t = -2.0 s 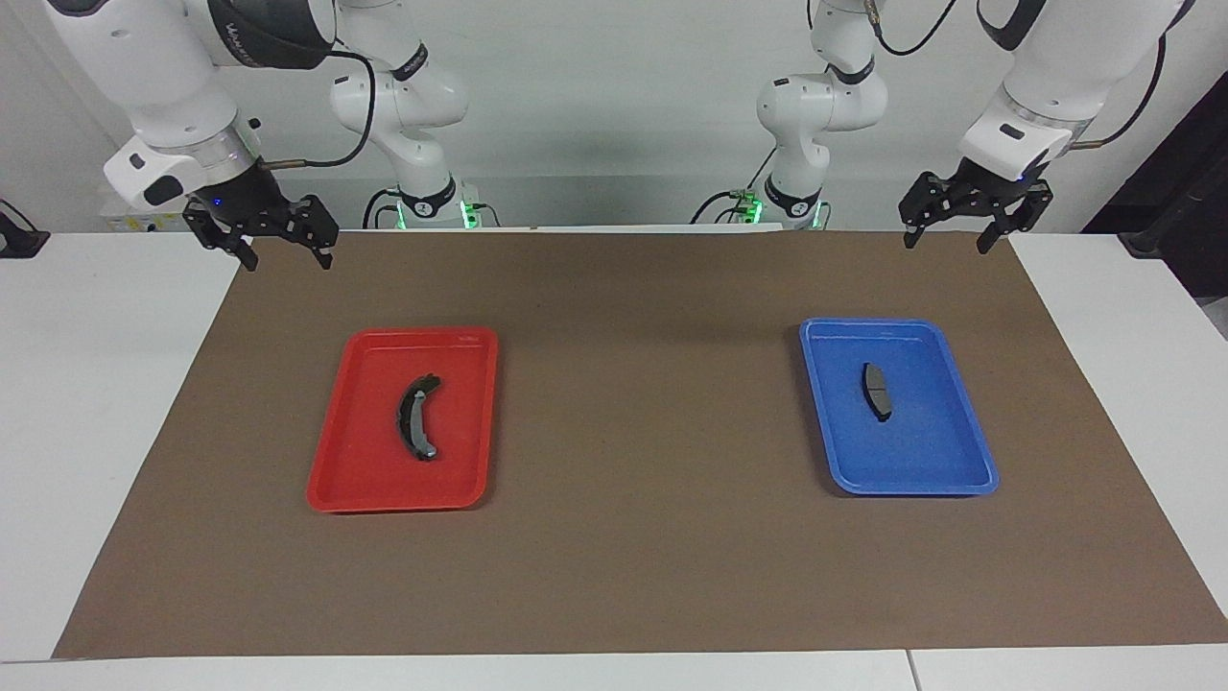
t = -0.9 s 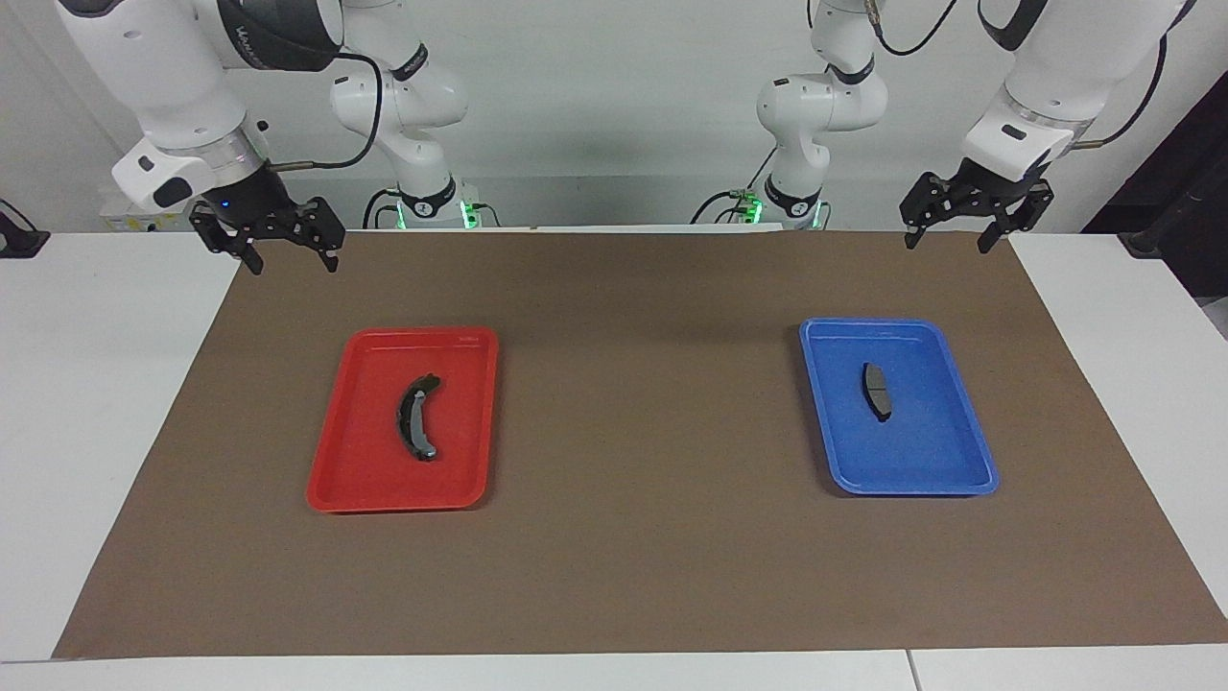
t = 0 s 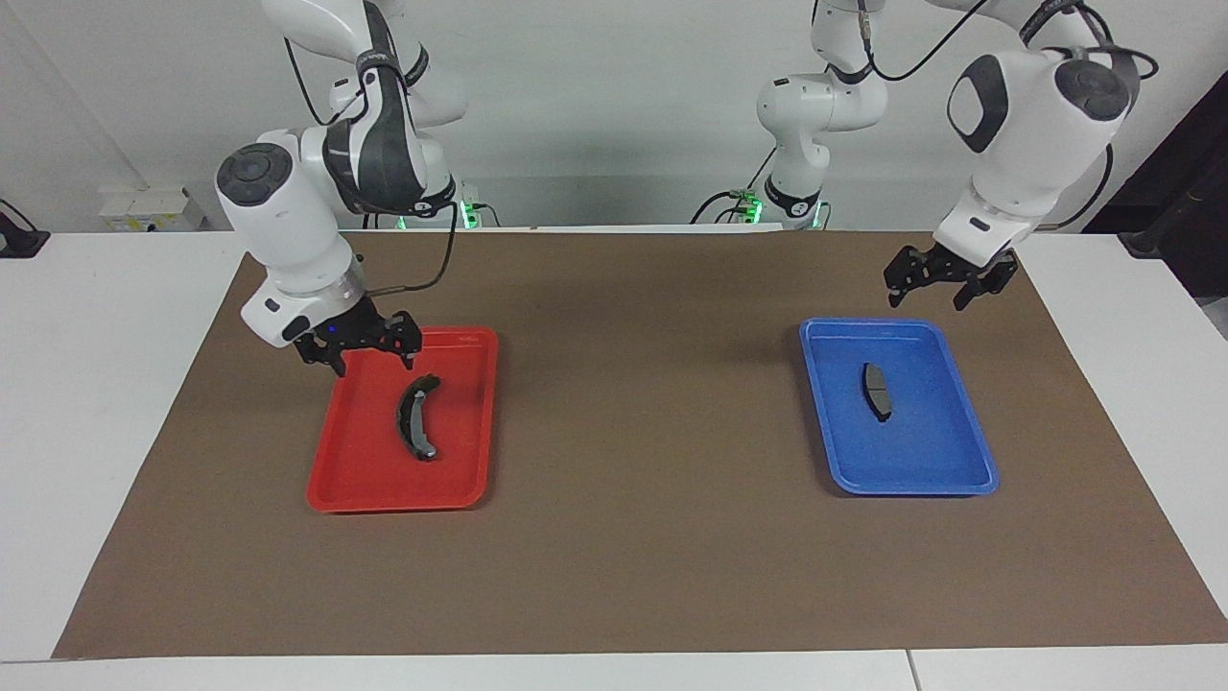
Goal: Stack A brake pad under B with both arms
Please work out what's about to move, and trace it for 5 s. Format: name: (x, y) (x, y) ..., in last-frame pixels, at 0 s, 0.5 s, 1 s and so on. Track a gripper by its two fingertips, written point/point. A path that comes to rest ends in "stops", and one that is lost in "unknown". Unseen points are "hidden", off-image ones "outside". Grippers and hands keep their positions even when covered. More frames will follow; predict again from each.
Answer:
small dark brake pad: (877, 392) (877, 392) (877, 392) (877, 392) (882, 393) (902, 392) (793, 372) (674, 364) (631, 386) (611, 398) (610, 399)
robot's left gripper: (896, 307)/(956, 309) (865, 364)/(918, 365) (854, 383)/(903, 384) (858, 392)/(894, 393) (868, 393)/(890, 393) (889, 385)/(912, 385) (768, 366)/(793, 367) (643, 360)/(667, 360) (604, 393)/(625, 393) (598, 398)/(620, 398) (592, 402)/(631, 402)
robot's right gripper: (348, 374)/(409, 369) (381, 402)/(435, 396) (389, 421)/(437, 417) (390, 421)/(430, 418) (399, 421)/(423, 419) (398, 419)/(422, 417) (393, 418)/(417, 416) stops

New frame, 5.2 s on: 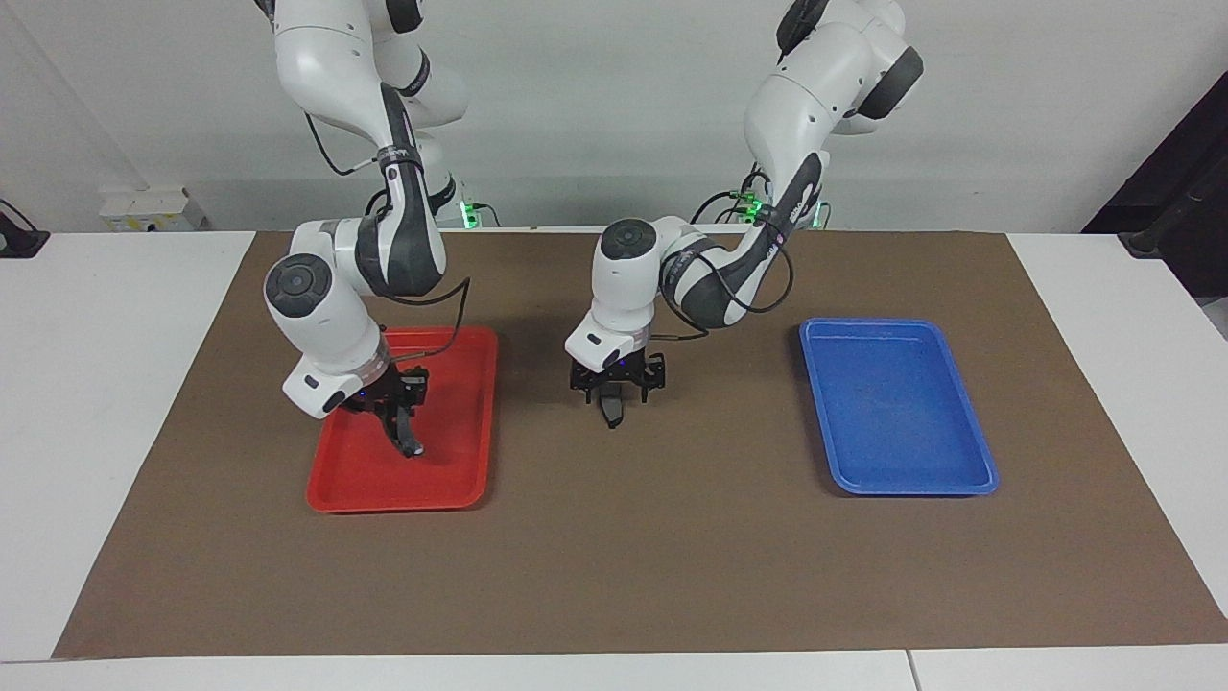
curved grey brake shoe: (405, 413) (438, 403) (547, 378) (597, 382) (605, 387) stops
robot's left gripper: (590, 404)/(641, 402) (657, 385)/(713, 374) (776, 305)/(840, 298) (910, 255)/(976, 252) stops
robot's right gripper: (385, 416)/(410, 413) (416, 406)/(442, 401) (524, 379)/(549, 377) (570, 385)/(594, 383) (586, 390)/(609, 389) (586, 391)/(609, 390) (587, 394)/(610, 393) (586, 395)/(609, 394) (587, 396)/(609, 394) (578, 394)/(627, 390) (498, 367)/(556, 367)

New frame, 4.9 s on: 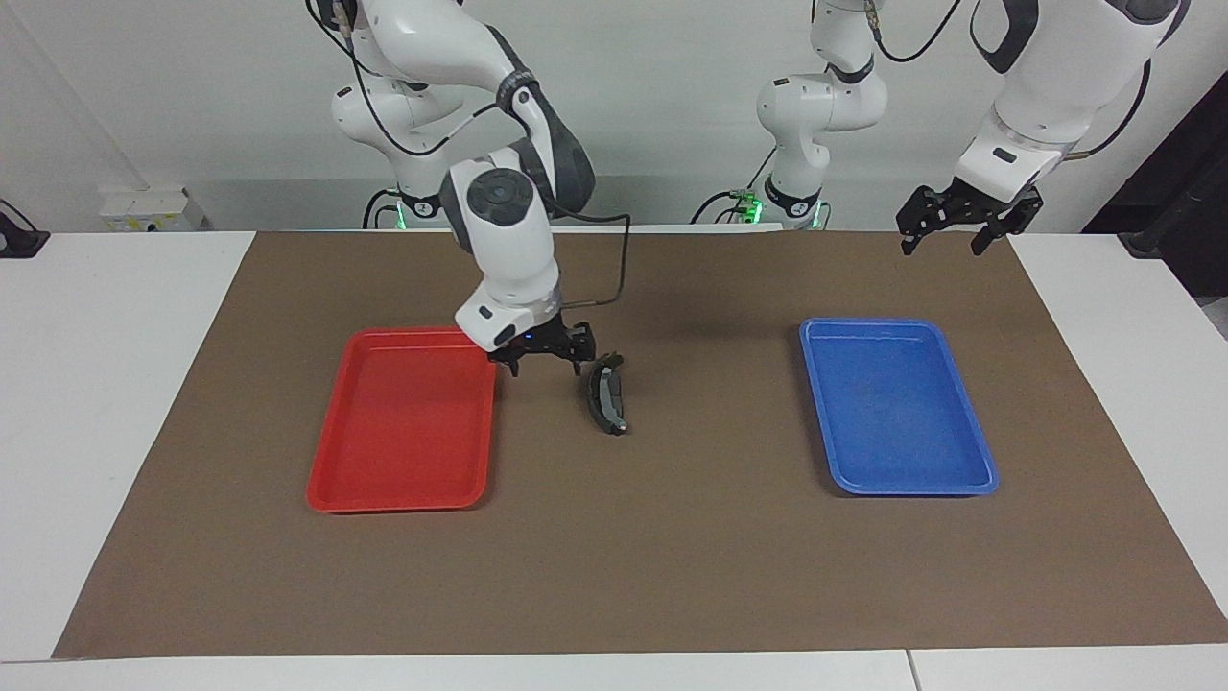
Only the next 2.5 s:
robot's right gripper: (519, 374)/(576, 374) (373, 321)/(436, 322) (292, 276)/(357, 278) (280, 273)/(345, 275) (267, 272)/(332, 275) (254, 265)/(319, 269)

